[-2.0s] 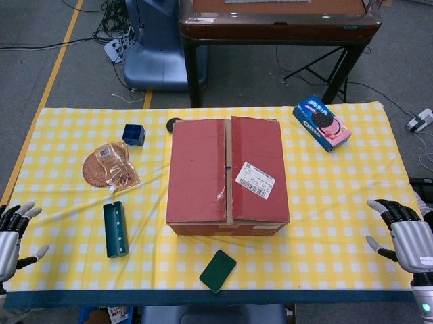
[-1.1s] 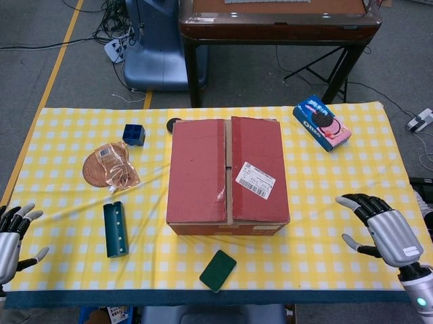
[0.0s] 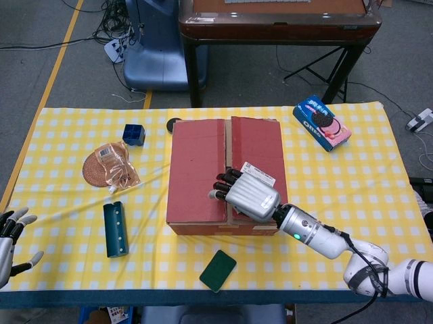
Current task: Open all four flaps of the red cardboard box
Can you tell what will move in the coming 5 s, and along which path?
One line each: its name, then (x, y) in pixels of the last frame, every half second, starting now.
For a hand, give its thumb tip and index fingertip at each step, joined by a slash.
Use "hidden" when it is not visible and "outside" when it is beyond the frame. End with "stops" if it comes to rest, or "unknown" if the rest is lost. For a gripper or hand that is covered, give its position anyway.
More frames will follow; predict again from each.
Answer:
left hand: (43, 252)/(37, 217) (41, 255)/(35, 220) (45, 252)/(39, 219) (48, 248)/(43, 214) (48, 247)/(42, 213) (49, 246)/(44, 212) (55, 246)/(49, 212) (72, 238)/(74, 203) (135, 216)/(154, 202) (200, 217)/(220, 213) (223, 205)/(237, 198)
right hand: (233, 208)/(210, 195) (230, 205)/(210, 194) (235, 201)/(221, 192) (249, 190)/(235, 180) (277, 182)/(262, 169) (311, 183)/(294, 165) (340, 186)/(322, 169) (353, 188)/(341, 176) (359, 187)/(345, 173) (361, 183)/(346, 169) (363, 181)/(347, 168)

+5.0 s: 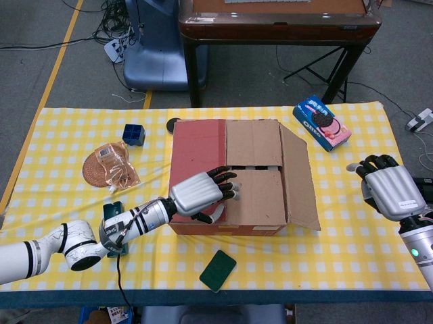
left hand: (223, 205)/(237, 198) (223, 205)/(235, 198) (221, 202)/(229, 197) (215, 198)/(222, 191) (196, 180)/(202, 173) (173, 165)/(179, 158) (152, 153)/(157, 146) (126, 148)/(129, 142) (88, 155)/(97, 144) (51, 185)/(54, 171) (40, 204)/(43, 189)
right hand: (363, 181)/(347, 168) (367, 182)/(350, 169) (368, 183)/(352, 169) (372, 180)/(355, 166) (375, 176)/(358, 162) (375, 176)/(358, 162) (378, 175)/(361, 161) (372, 178)/(354, 163) (340, 184)/(326, 165) (306, 188)/(288, 155) (277, 181)/(258, 147)

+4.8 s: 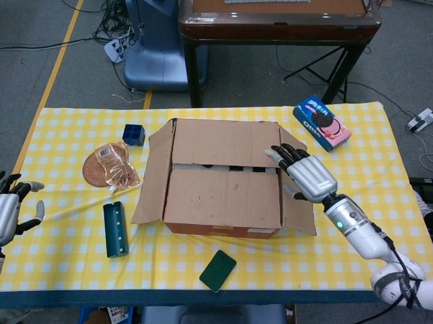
left hand: (41, 201)/(43, 186) (39, 209)/(42, 194) (35, 211)/(39, 196) (34, 212)/(37, 196) (33, 213)/(37, 197) (31, 216)/(35, 200) (26, 219)/(30, 203) (29, 219)/(33, 202) (35, 218)/(39, 202) (37, 220)/(42, 204) (35, 222)/(40, 207)
right hand: (284, 185)/(266, 151) (267, 175)/(247, 141) (263, 169)/(246, 134) (268, 153)/(253, 113) (273, 134)/(261, 91) (274, 111)/(266, 69) (273, 101)/(268, 60) (275, 118)/(268, 77) (280, 142)/(268, 106) (284, 165)/(264, 153) (272, 170)/(255, 166)

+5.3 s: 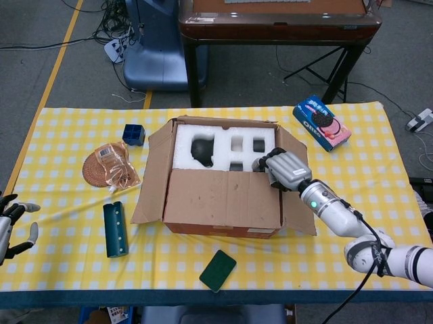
left hand: (35, 223)/(39, 208) (36, 223)/(41, 208) (40, 222)/(44, 207) (42, 220)/(47, 205) (45, 219)/(49, 205) (47, 220)/(51, 207) (49, 220)/(53, 208) (51, 219)/(55, 208) (51, 219)/(55, 207) (49, 218)/(53, 207) (38, 218)/(41, 206)
right hand: (269, 171)/(254, 169) (271, 173)/(254, 169) (275, 169)/(256, 169) (281, 166)/(256, 165) (285, 168)/(256, 165) (289, 179)/(261, 167) (290, 215)/(260, 182) (295, 241)/(257, 207) (293, 245)/(258, 209) (288, 232)/(263, 195) (309, 222)/(295, 186)

